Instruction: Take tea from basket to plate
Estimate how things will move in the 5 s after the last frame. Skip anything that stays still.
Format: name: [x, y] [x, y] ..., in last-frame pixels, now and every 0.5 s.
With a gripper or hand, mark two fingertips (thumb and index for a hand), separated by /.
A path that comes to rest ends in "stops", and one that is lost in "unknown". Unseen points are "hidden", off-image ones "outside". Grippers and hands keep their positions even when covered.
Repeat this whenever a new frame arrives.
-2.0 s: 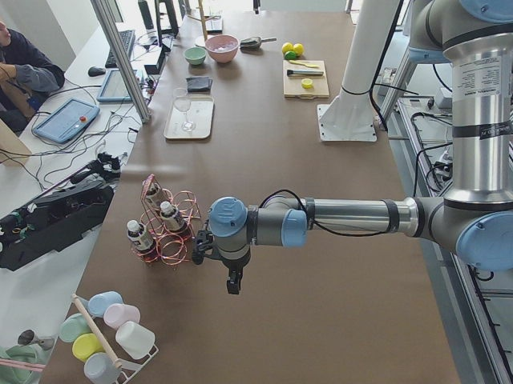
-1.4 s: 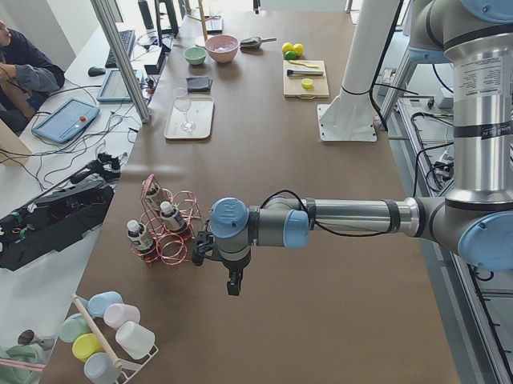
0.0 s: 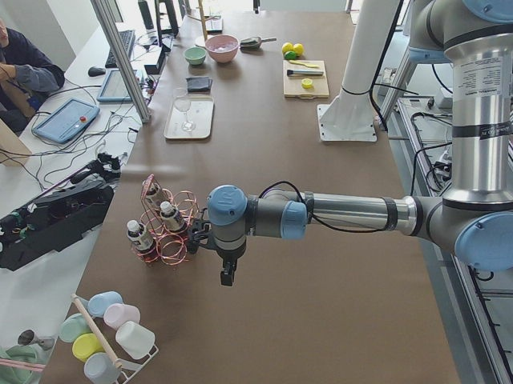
robot's left gripper: [230, 280]/[236, 252] [222, 271]/[231, 243] [202, 255]/[217, 230] [169, 238]/[196, 221] [140, 209]/[172, 197] [129, 190]/[161, 185] [125, 186]/[157, 185] [125, 185]/[154, 184] [128, 186]/[157, 187] [131, 191]/[159, 192] [141, 189]/[167, 190]

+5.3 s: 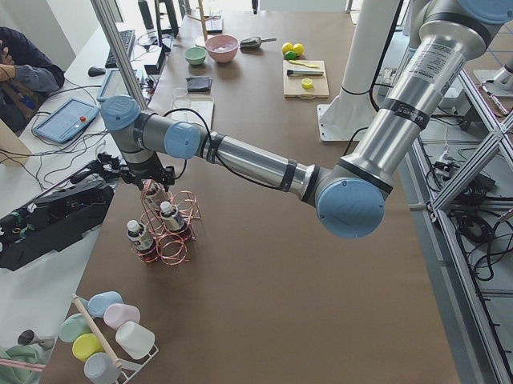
copper wire basket: [167, 226] [167, 226] [167, 226] [167, 225] [169, 216] [172, 206] [180, 193] [202, 169] [224, 146] [238, 127] [243, 119]
tea bottle with white cap: [157, 199] [157, 199] [157, 199] [157, 199] [159, 190] [160, 180] [168, 167] [190, 147] [212, 126] [226, 110] [231, 102]
tea bottle with white cap: [175, 221] [175, 221] [175, 221] [175, 221] [179, 211] [183, 201] [192, 187] [213, 165] [234, 142] [248, 124] [252, 117]
tea bottle with white cap: [142, 241] [142, 241] [142, 241] [142, 241] [146, 231] [150, 222] [160, 209] [183, 185] [207, 162] [223, 142] [229, 133]
person's hand: [2, 66]/[0, 75] [2, 66]/[0, 75] [2, 66]/[0, 75] [2, 66]/[0, 75] [2, 66]/[0, 75] [2, 66]/[0, 75] [2, 69]/[0, 78] [1, 75]/[0, 85] [1, 82]/[0, 93] [2, 96]/[4, 107] [5, 118]/[12, 129]
robot's left gripper: [143, 189]/[168, 190] [144, 189]/[166, 190] [143, 189]/[165, 190] [144, 190]/[162, 191] [148, 190]/[155, 190] [148, 175]/[156, 176] [157, 141]/[165, 142] [172, 110]/[180, 112] [202, 92]/[209, 93] [222, 82]/[229, 83] [236, 76]/[242, 76]
robot's right gripper: [258, 13]/[259, 5] [257, 13]/[259, 6] [257, 13]/[259, 6] [257, 13]/[259, 6] [257, 13]/[258, 6] [257, 13]/[258, 5] [257, 12]/[258, 4] [256, 12]/[257, 4] [256, 14]/[257, 6] [247, 18]/[247, 10] [233, 29]/[228, 22]

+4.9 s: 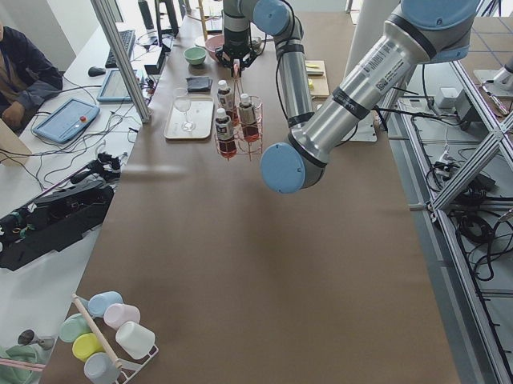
copper wire basket: [238, 121] [255, 116] [256, 115] [256, 114] [262, 114] stops
tea bottle with white cap: [227, 102] [241, 100] [243, 99] [244, 99] [251, 99] stops
tea bottle with white cap: [248, 118] [263, 112] [265, 110] [265, 109] [270, 109] stops
tea bottle with white cap: [224, 134] [242, 130] [244, 128] [245, 125] [253, 125] stops
robot's left gripper: [233, 77]/[239, 77] [245, 73]/[250, 73] [249, 75]/[255, 75] [249, 73]/[254, 73] [254, 74]/[259, 75] stops
robot's right gripper: [235, 26]/[231, 19] [233, 36]/[226, 31] [241, 41]/[230, 37] [241, 52]/[228, 48] [243, 60]/[229, 56] [244, 66]/[231, 63] [251, 74]/[237, 71] [256, 77]/[243, 73] [258, 84]/[245, 80] [253, 89]/[242, 85] [248, 90]/[243, 88]

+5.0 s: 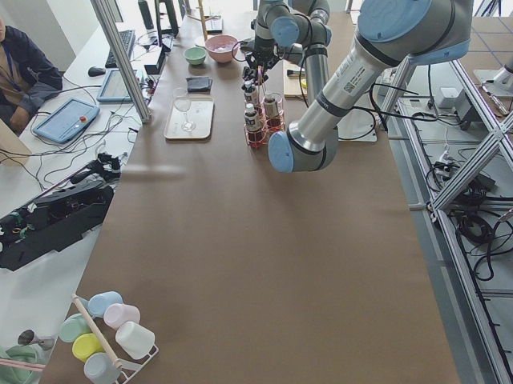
copper wire basket: [264, 115] [263, 115] [261, 113] [257, 111] [251, 111] [236, 121] [222, 132] [200, 152] [179, 185] [161, 220] [155, 238]
tea bottle with white cap: [252, 99] [248, 86] [241, 73] [228, 61] [215, 55] [206, 67] [197, 79] hidden hidden [189, 90] [189, 90]
tea bottle with white cap: [272, 110] [271, 110] [269, 110] [265, 108] [259, 109] [244, 119] [230, 129] [210, 149] [189, 182] [171, 217] [165, 234]
tea bottle with white cap: [253, 126] [253, 126] [252, 125] [248, 122] [241, 123] [225, 134] [208, 146] [185, 169] [160, 204] [138, 240] [131, 258]
robot's left gripper: [256, 77]/[261, 77] [255, 77]/[260, 77] [255, 77]/[260, 77] [253, 76]/[258, 76] [244, 72]/[249, 72] [228, 75]/[233, 75] [202, 92]/[208, 93] [175, 119]/[183, 119] [154, 151]/[161, 151] [137, 185]/[144, 186] [128, 209]/[135, 210]
robot's right gripper: [248, 90]/[243, 88] [243, 73]/[238, 70] [235, 53]/[230, 52] [216, 37]/[211, 35] [193, 41]/[189, 38] [183, 55]/[180, 52] [186, 70]/[184, 66] [183, 73]/[181, 69] stops

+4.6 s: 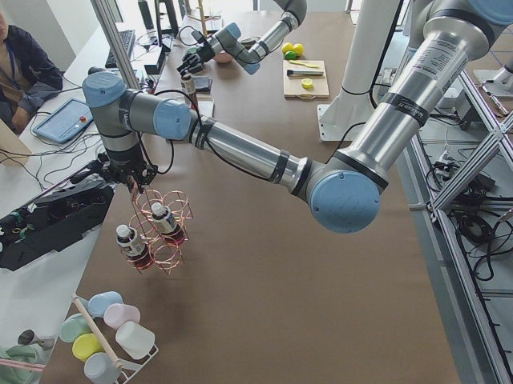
copper wire basket: [158, 227] [154, 241] [156, 245] [162, 244] stops
tea bottle with white cap: [168, 224] [165, 237] [168, 241] [175, 240] stops
tea bottle with white cap: [133, 247] [130, 261] [134, 265] [141, 263] stops
person's hand: [12, 121]/[17, 133] [12, 121]/[17, 133] [9, 118]/[13, 129] [4, 113]/[7, 124] [1, 102]/[3, 111] [1, 83]/[1, 92] [1, 72]/[0, 81] [1, 67]/[0, 75] stops
robot's left gripper: [134, 191]/[142, 191] [128, 211]/[136, 212] [131, 216]/[139, 217] [126, 211]/[146, 213] [123, 208]/[156, 209] [136, 208]/[168, 200] [157, 237]/[184, 217] [190, 270]/[206, 241] [212, 295]/[222, 264] [215, 293]/[217, 262] [216, 291]/[217, 260]
robot's right gripper: [181, 73]/[179, 69] [186, 75]/[179, 66] [184, 71]/[177, 61] [182, 49]/[174, 40] [202, 31]/[198, 23] [225, 24]/[224, 14] [240, 21]/[240, 13] [244, 18]/[246, 12] [249, 12]/[251, 6] [252, 10]/[254, 5] [252, 10]/[255, 4]

